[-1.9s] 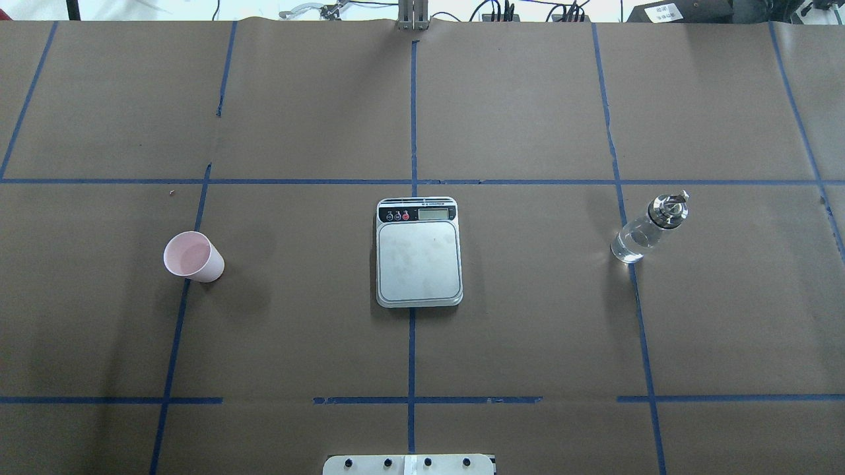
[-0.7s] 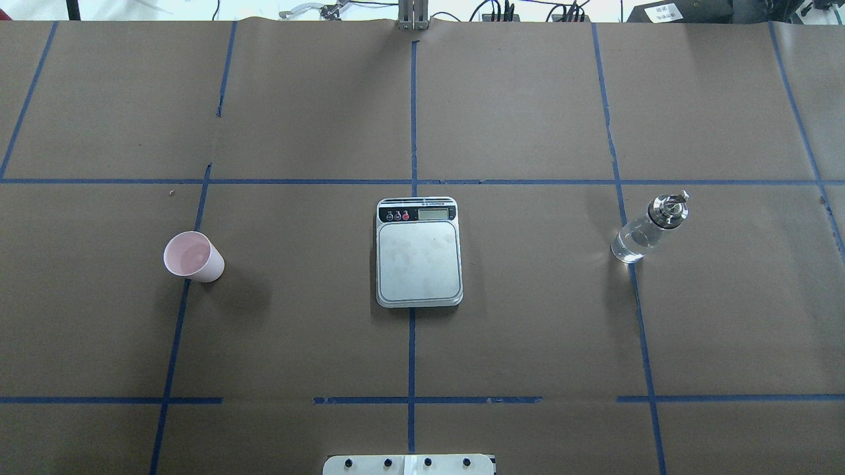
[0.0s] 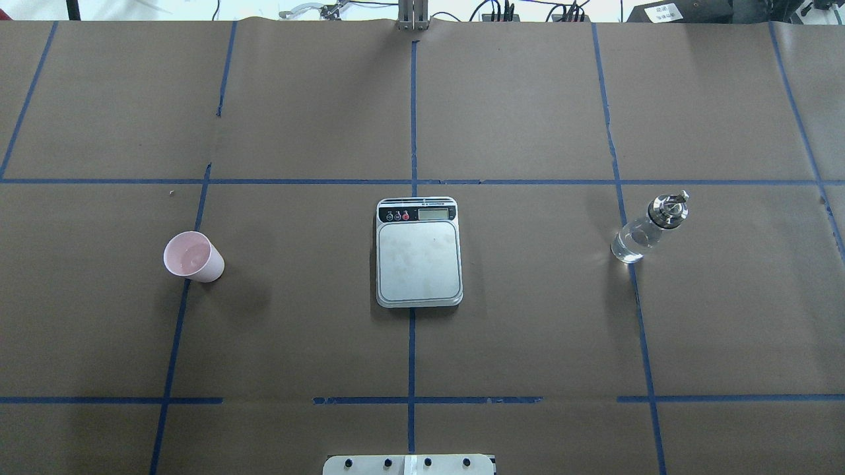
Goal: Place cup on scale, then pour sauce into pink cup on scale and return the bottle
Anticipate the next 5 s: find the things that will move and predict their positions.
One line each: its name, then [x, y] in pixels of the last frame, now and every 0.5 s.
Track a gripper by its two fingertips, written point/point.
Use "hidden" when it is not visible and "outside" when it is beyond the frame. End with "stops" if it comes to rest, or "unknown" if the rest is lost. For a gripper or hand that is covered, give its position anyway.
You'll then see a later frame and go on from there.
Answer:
pink cup: [194, 257] [194, 257] [194, 257] [194, 257] [194, 257] [194, 257] [194, 257] [194, 257] [196, 256] [227, 240] [293, 219]
robot's left gripper: outside [4, 178]/[60, 183] [97, 241]/[154, 231] [123, 255]/[176, 242] [132, 259]/[184, 246] [142, 264]/[193, 253] [154, 266]/[189, 258] [162, 268]/[186, 263] [175, 265]/[179, 264] [196, 252]/[198, 251] [280, 219]/[282, 218]

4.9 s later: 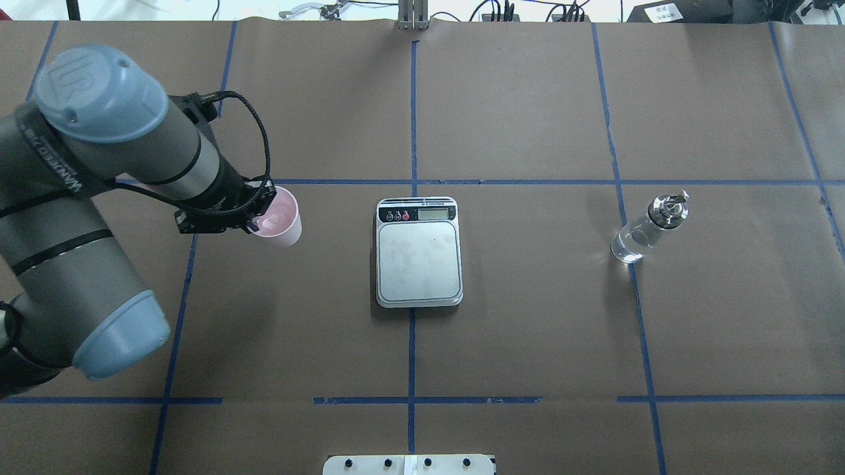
pink cup: [275, 216] [339, 227] [404, 238] [421, 243] stops
robot's left gripper: [251, 227]/[253, 226] [351, 220]/[352, 219] [396, 247]/[397, 247] [402, 251]/[403, 250] [403, 251]/[404, 250] [388, 257]/[417, 239] [370, 244]/[420, 215] [324, 212]/[381, 183] [261, 190]/[323, 162] [170, 148]/[239, 128] [58, 112]/[133, 111]
robot's right gripper: outside outside outside outside outside outside outside outside outside [759, 241]/[823, 246] [705, 274]/[767, 278]

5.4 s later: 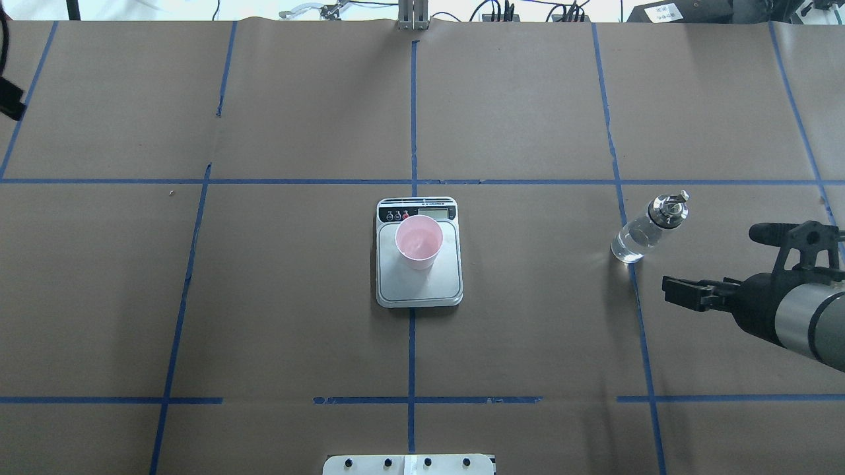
clear glass bottle with metal spout: [648, 230] [648, 230] [648, 230] [648, 230] [648, 230] [648, 230] [648, 230] [650, 227] [649, 217] [632, 194] [599, 174]
robot's left gripper: outside/[21, 113] outside outside outside outside outside outside outside outside outside outside
robot's right gripper: [667, 282]/[723, 284] [661, 271]/[715, 270] [647, 260]/[699, 254] [629, 258]/[680, 252] [628, 257]/[678, 249] [630, 248]/[681, 241] [617, 237]/[666, 230] [620, 233]/[669, 226] [625, 220]/[660, 215] [612, 197]/[649, 188] [573, 170]/[612, 157]

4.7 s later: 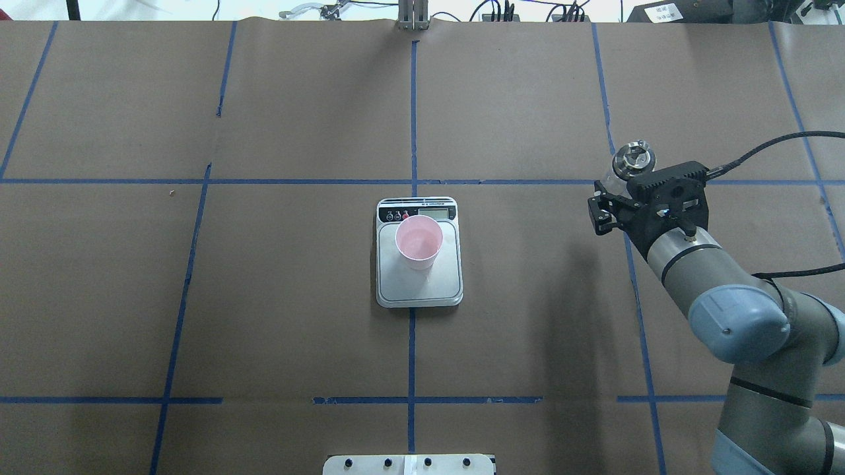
clear glass bottle with metal spout: [621, 182] [583, 168] [561, 172] [541, 178] [526, 179] [518, 174] [515, 173] [518, 171] [518, 166] [516, 158] [516, 157]
robot's right gripper: [596, 183]/[635, 172] [562, 169]/[601, 152] [535, 182]/[568, 160] [522, 188]/[549, 166] [522, 182]/[539, 158] [513, 176]/[522, 154] [518, 172]/[520, 152] [522, 171]/[520, 153] [524, 164]/[516, 147] [523, 155]/[513, 137] [523, 154]/[514, 136]

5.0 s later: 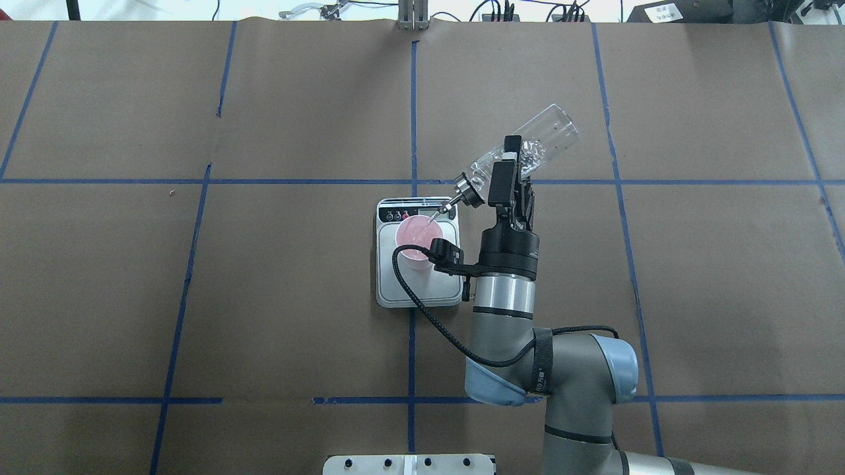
clear glass bottle with metal spout: [516, 157] [517, 159] [513, 164] [507, 173] [505, 180] [527, 171] [549, 162] [571, 154] [603, 175] [633, 194] [651, 206]
robot's right gripper: [523, 154]/[514, 136] [523, 159]/[519, 139] [516, 165]/[518, 144] [505, 175]/[516, 153] [499, 183]/[517, 159] [502, 187]/[533, 162] [513, 172]/[552, 153] [547, 156]/[589, 146] [575, 174]/[615, 175] [606, 193]/[644, 199] [627, 201]/[664, 210]

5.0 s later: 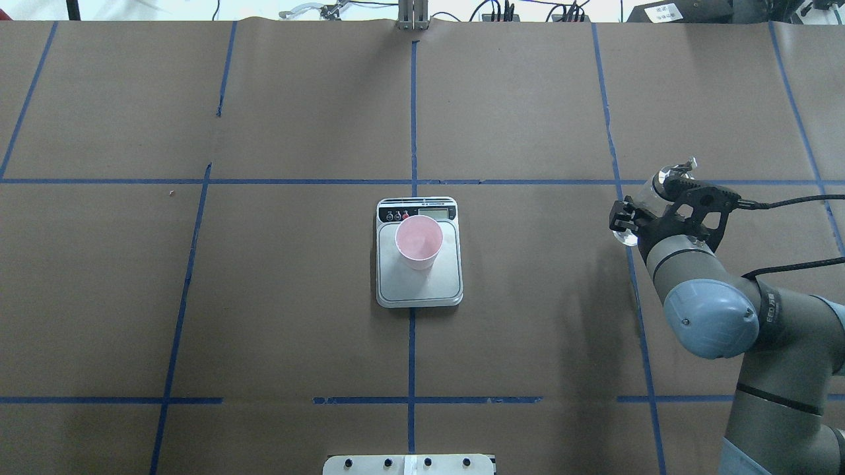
clear glass bottle with metal spout: [651, 206] [660, 212] [656, 224] [655, 227] [654, 229] [652, 231] [652, 232] [652, 234] stops
robot's right gripper: [627, 201]/[664, 210] [637, 207]/[673, 218] [633, 220]/[669, 231] [635, 222]/[671, 232] [632, 225]/[668, 235] [629, 227]/[665, 237] [630, 228]/[666, 238] [631, 228]/[666, 238] [629, 229]/[665, 239] [622, 229]/[672, 243] [616, 236]/[667, 250]

